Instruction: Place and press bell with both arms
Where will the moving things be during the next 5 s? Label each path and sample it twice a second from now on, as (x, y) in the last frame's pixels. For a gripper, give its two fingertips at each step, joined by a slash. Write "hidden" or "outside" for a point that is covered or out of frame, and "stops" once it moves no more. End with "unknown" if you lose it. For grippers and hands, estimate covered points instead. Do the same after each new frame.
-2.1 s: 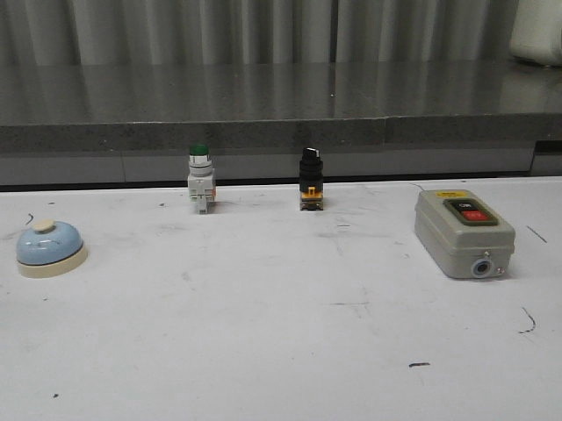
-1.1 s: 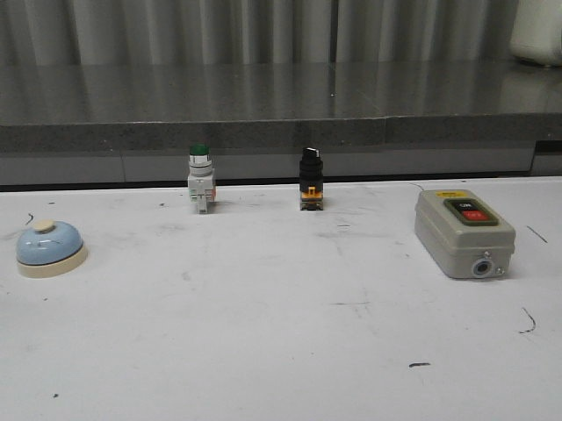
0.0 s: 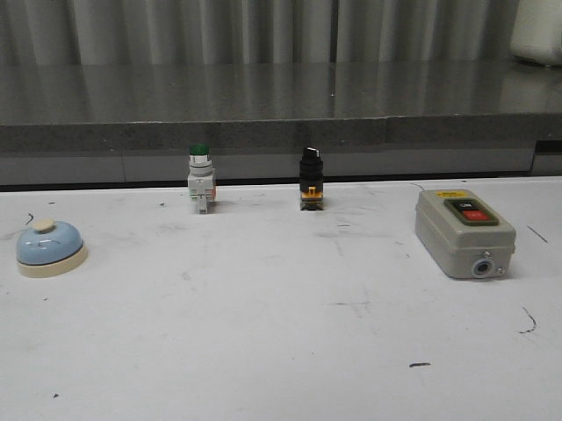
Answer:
blue bell with cream base: (51, 249) (51, 249) (51, 249) (51, 249) (51, 249) (48, 249) (78, 226) (223, 218) (280, 241) (293, 251) (293, 252)
robot's left gripper: outside outside outside outside outside/(49, 210) (16, 268)/(71, 271) (42, 250)/(90, 253) (212, 214)/(255, 226) (278, 249)/(320, 265) (277, 256)/(326, 274) (230, 126)/(288, 134)

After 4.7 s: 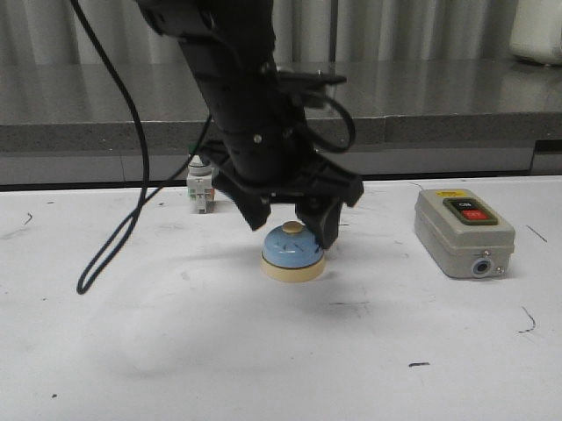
robot's left gripper: (276, 228)/(326, 244) (174, 89)/(236, 95) outside/(17, 86) outside outside outside outside outside stops
robot's right gripper: outside outside outside outside outside (310, 96)/(310, 96) (274, 220)/(274, 220) (310, 57)/(310, 57) outside outside outside

